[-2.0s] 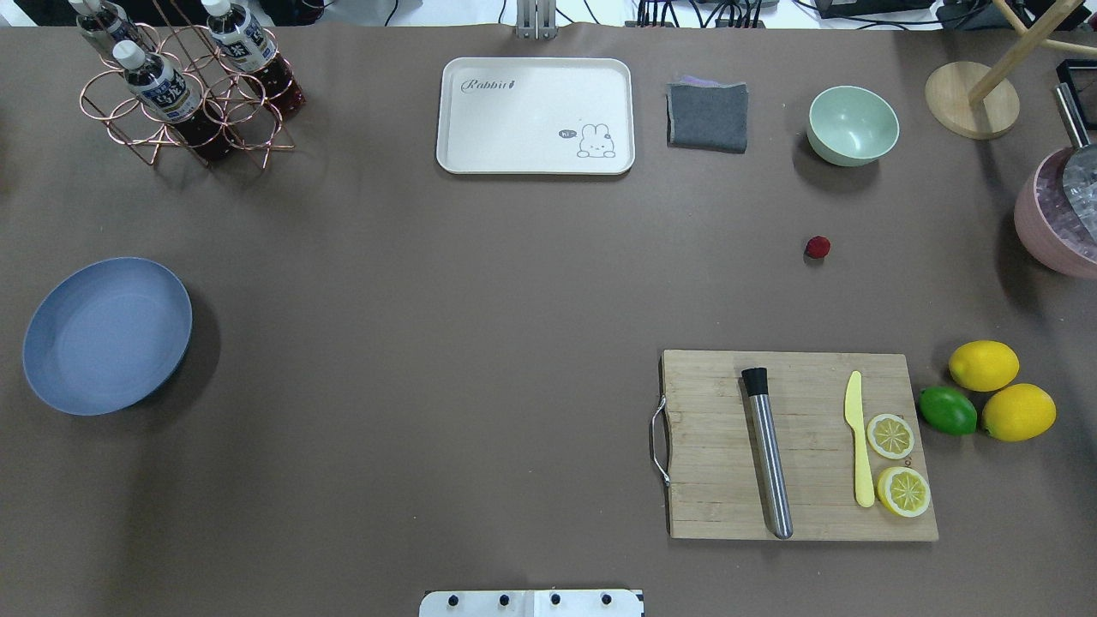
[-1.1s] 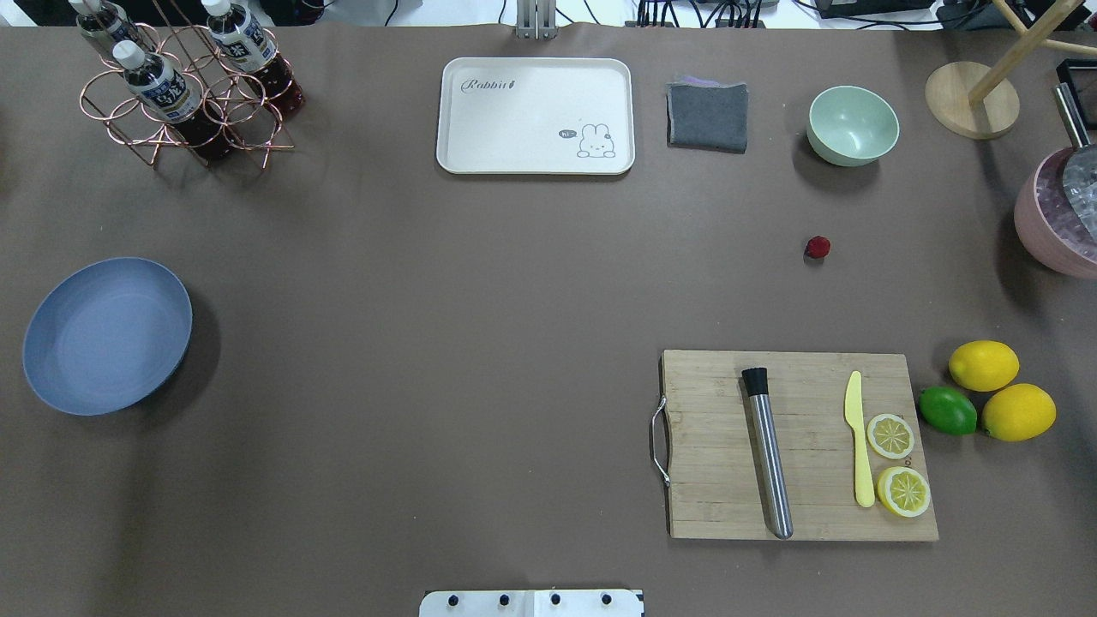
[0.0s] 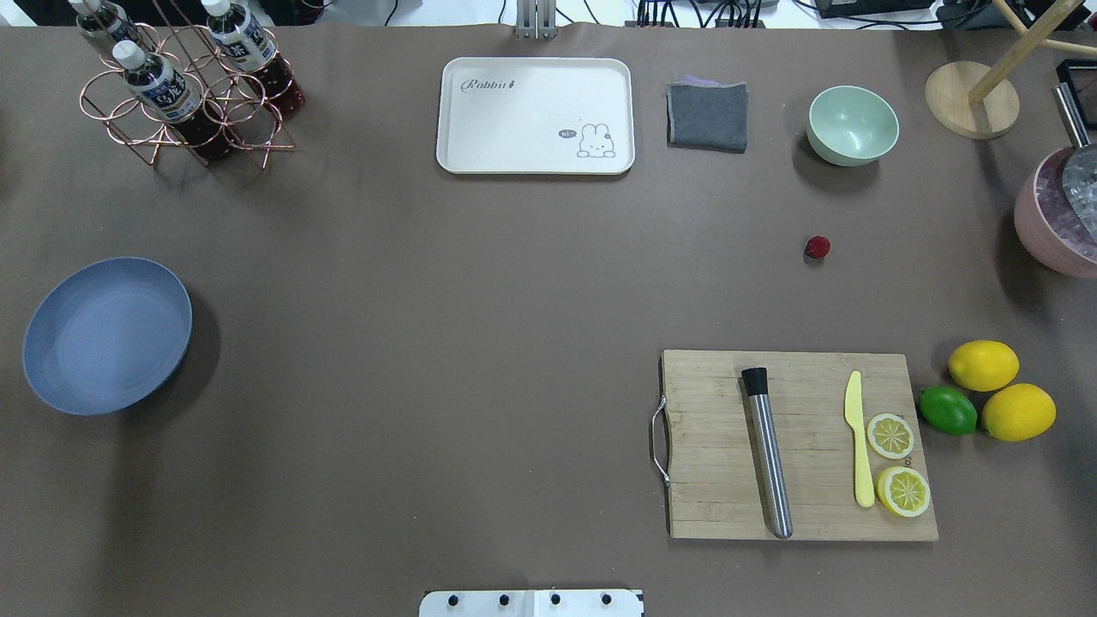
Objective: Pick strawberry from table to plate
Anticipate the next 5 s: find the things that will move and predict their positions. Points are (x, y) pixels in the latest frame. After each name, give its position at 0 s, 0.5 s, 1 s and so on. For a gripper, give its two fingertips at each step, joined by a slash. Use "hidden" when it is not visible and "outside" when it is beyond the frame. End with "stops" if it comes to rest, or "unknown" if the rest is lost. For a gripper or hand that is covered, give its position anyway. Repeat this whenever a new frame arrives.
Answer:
blue plate: (108, 336) (108, 336) (108, 336) (148, 317) (222, 283) (324, 271) (475, 298) (535, 352) (544, 367) stops
robot's left gripper: outside outside/(24, 322) (31, 312)/(65, 320) (69, 320)/(71, 320) (153, 273)/(154, 273) (298, 277)/(300, 277) (414, 323)/(416, 323) (456, 367)/(458, 367) (465, 381)/(467, 381) (456, 382)/(479, 378) (434, 380)/(492, 369)
robot's right gripper: outside outside outside outside (1082, 201)/outside (961, 179)/(1022, 171) (877, 198)/(935, 189) (836, 233)/(892, 222) (809, 243)/(862, 231) (801, 248)/(849, 236) (802, 252)/(843, 242)

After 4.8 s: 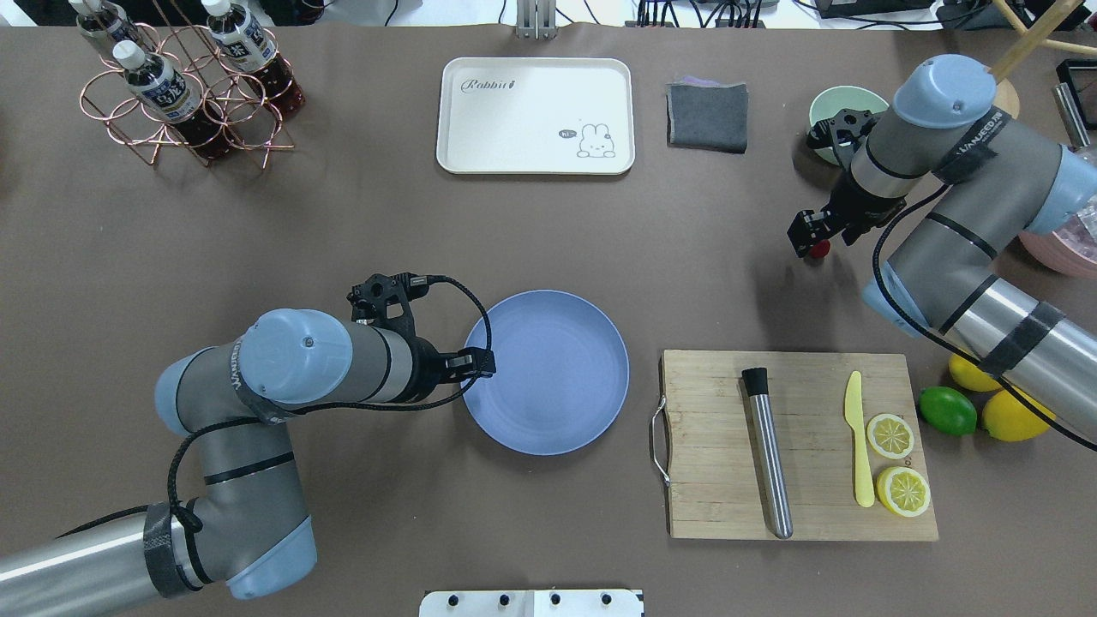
red strawberry: (818, 247) (818, 247) (800, 226) (714, 251) (599, 326) (557, 380) (553, 395) stops
robot's left gripper: (440, 382)/(489, 373) (434, 379)/(492, 367) (422, 358)/(481, 345) (308, 283)/(368, 276) (193, 219)/(253, 221) (152, 204)/(212, 209) (137, 210)/(197, 215) (4, 178)/(68, 186) outside outside outside
robot's right gripper: (800, 252)/(845, 240) (805, 245)/(830, 238) (791, 215)/(808, 212) (671, 249)/(690, 248) (562, 348)/(583, 348) (540, 387)/(560, 387) (532, 369)/(575, 370) (691, 248)/(767, 245) (996, 186)/(1065, 170) outside outside

